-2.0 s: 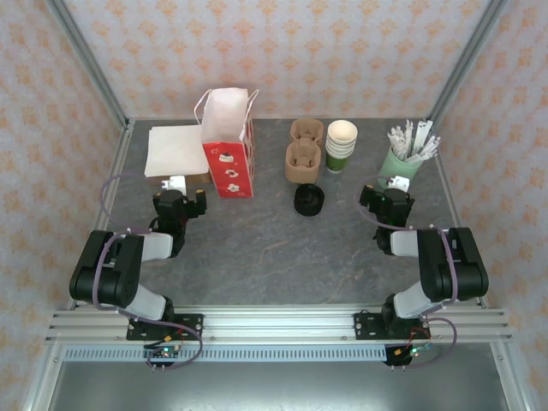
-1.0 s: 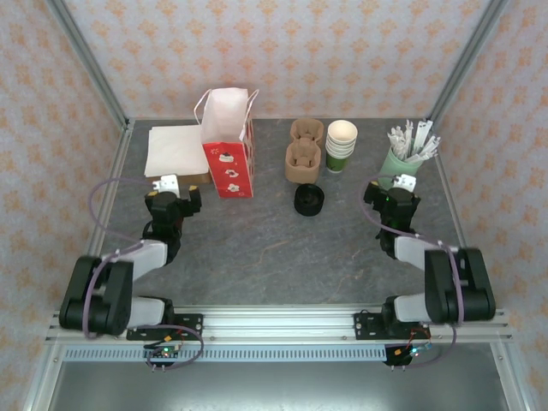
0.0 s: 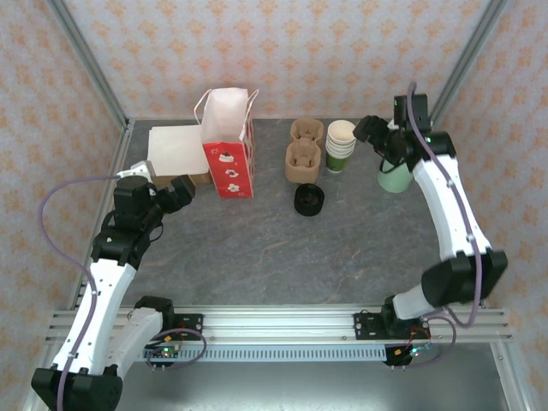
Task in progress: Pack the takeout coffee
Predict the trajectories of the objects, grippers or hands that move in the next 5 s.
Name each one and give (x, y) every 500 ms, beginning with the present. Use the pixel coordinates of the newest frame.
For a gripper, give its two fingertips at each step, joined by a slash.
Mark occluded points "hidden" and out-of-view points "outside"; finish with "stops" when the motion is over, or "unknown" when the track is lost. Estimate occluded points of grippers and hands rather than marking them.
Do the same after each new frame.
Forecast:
green paper cup: (342, 139) (342, 139) (342, 139) (340, 138) (340, 139) (343, 128) (341, 127) (317, 166) (292, 205) (278, 223) (278, 229)
robot's left gripper: (156, 193)/(185, 180) (160, 192)/(189, 180) (158, 191)/(188, 178) (157, 190)/(186, 178) (156, 189)/(186, 177) (156, 187)/(186, 175) (165, 180)/(192, 170) (195, 186)/(217, 176) (208, 201)/(228, 190) stops
robot's right gripper: (361, 132)/(382, 147) (348, 134)/(364, 143) (352, 132)/(360, 137) (354, 134)/(356, 135) (355, 135)/(355, 135) (358, 127)/(359, 127) (363, 117)/(364, 117) (342, 153)/(342, 154) (310, 200)/(310, 200) (293, 217)/(293, 217) (291, 221)/(296, 222)

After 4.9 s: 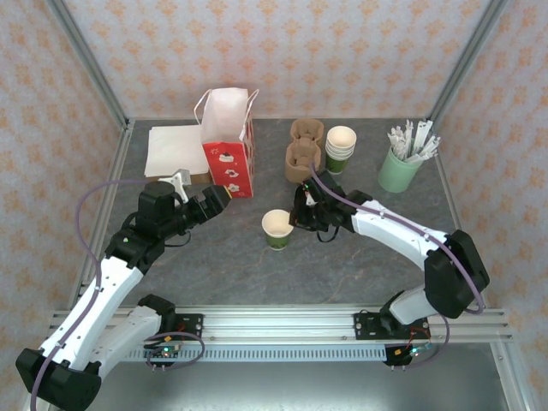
black plastic lid: (309, 198) (309, 198) (309, 198) (309, 198) (309, 198) (309, 198) (309, 198) (309, 198) (309, 197) (312, 192) (316, 186)
robot's left gripper: (208, 205)/(228, 193) (211, 205)/(232, 193) (238, 204)/(259, 197) (272, 191)/(294, 191) (285, 195)/(305, 198) (291, 195)/(305, 197) (294, 193)/(304, 195) (293, 194)/(301, 195) (296, 193)/(299, 194) (298, 181)/(300, 181) (302, 167)/(304, 167)
robot's right gripper: (292, 221)/(295, 222) (289, 218)/(302, 221) (312, 196)/(334, 203) (334, 199)/(359, 212) (340, 200)/(365, 213) (341, 204)/(366, 217) (341, 204)/(366, 217) (340, 206)/(366, 219) (340, 206)/(366, 219) (343, 198)/(365, 214) (330, 176)/(342, 191)

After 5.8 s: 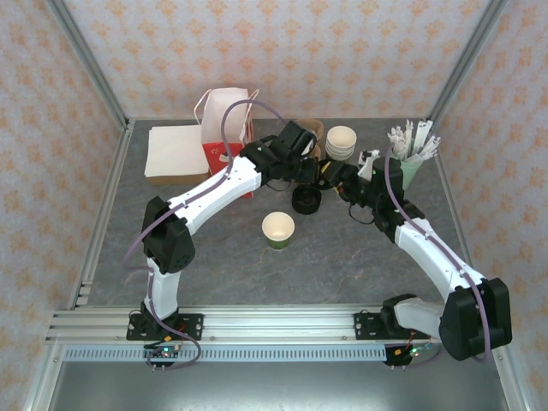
black plastic lid: (323, 175) (326, 178) (328, 183) (318, 191) (302, 201) (300, 198) (299, 194) (295, 186) (290, 181) stops
robot's left gripper: (312, 173)/(314, 173) (308, 171)/(318, 172) (286, 159)/(306, 159) (256, 170)/(272, 154) (268, 180)/(278, 156) (289, 192)/(297, 172) (299, 187)/(303, 178) (298, 181)/(302, 175) (290, 173)/(294, 171) (291, 174)/(296, 173) (294, 176)/(299, 176)
robot's right gripper: (323, 169)/(329, 177) (325, 174)/(328, 177) (330, 181)/(335, 183) (324, 187)/(329, 185) (308, 189)/(313, 184) (301, 187)/(306, 182) (300, 188)/(305, 183) (299, 199)/(314, 181) (315, 199)/(344, 178) (303, 211)/(325, 183) (295, 210)/(315, 178)

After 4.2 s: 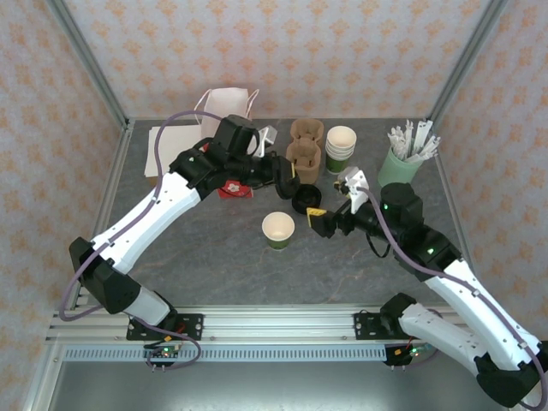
black plastic lid: (288, 181) (290, 182) (292, 183) (293, 186) (294, 189) (295, 193) (295, 201) (288, 211) (280, 217) (280, 223) (278, 224)
robot's left gripper: (289, 175)/(294, 174) (293, 175)/(297, 174) (296, 178)/(301, 178) (297, 180)/(301, 180) (297, 181)/(301, 181) (296, 184)/(301, 184) (272, 175)/(292, 176) (231, 205)/(252, 198) (225, 226)/(244, 214) stops
robot's right gripper: (310, 209)/(334, 186) (301, 208)/(323, 178) (293, 207)/(312, 175) (289, 203)/(305, 172) (287, 201)/(301, 173) (289, 202)/(301, 176) (295, 214)/(306, 190) (286, 221)/(298, 198) (276, 222)/(290, 203) (276, 229)/(290, 210) (272, 230)/(286, 211)

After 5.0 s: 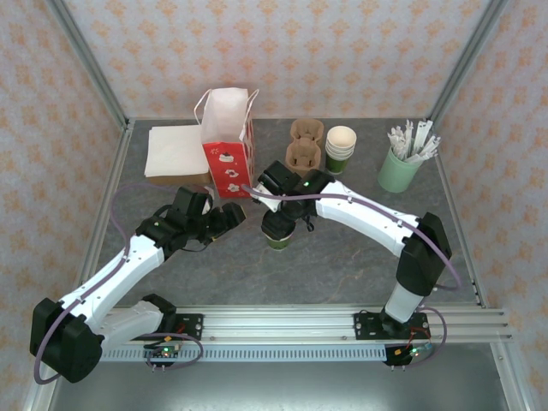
robot's left gripper: (224, 229)/(242, 217) (224, 229)/(242, 217) (224, 229)/(242, 217) (224, 229)/(243, 217) (224, 229)/(243, 217) (224, 230)/(243, 217) (224, 230)/(243, 218) (224, 230)/(243, 218) (224, 229)/(243, 217) (224, 229)/(244, 217) (235, 223)/(253, 211)
robot's right gripper: (272, 230)/(286, 211) (271, 231)/(284, 212) (272, 233)/(286, 214) (270, 231)/(283, 212) (269, 232)/(283, 212) (269, 233)/(283, 214) (269, 234)/(284, 215) (268, 236)/(285, 214) (267, 237)/(286, 212) (267, 236)/(286, 211) (278, 211)/(304, 195)

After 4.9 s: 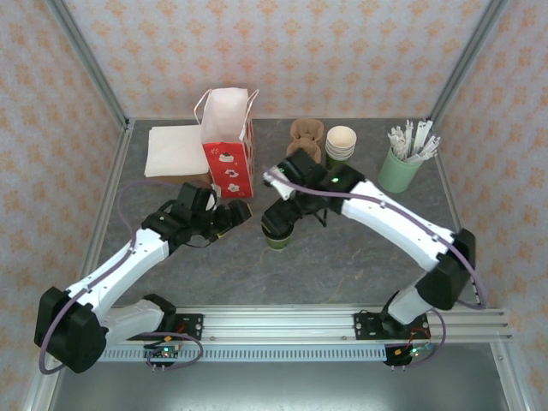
robot's left gripper: (231, 227)/(249, 215) (244, 221)/(258, 212) (248, 224)/(260, 216) (250, 226)/(261, 218) (252, 228)/(264, 221) (254, 228)/(264, 221) (255, 228)/(264, 222) (255, 229)/(264, 224) (249, 228)/(264, 220) (249, 224)/(267, 214) (253, 237)/(269, 230)
robot's right gripper: (270, 222)/(293, 199) (295, 215)/(313, 217) (294, 219)/(306, 222) (293, 223)/(303, 226) (293, 225)/(302, 228) (293, 226)/(300, 228) (292, 227)/(299, 229) (292, 229)/(299, 231) stops

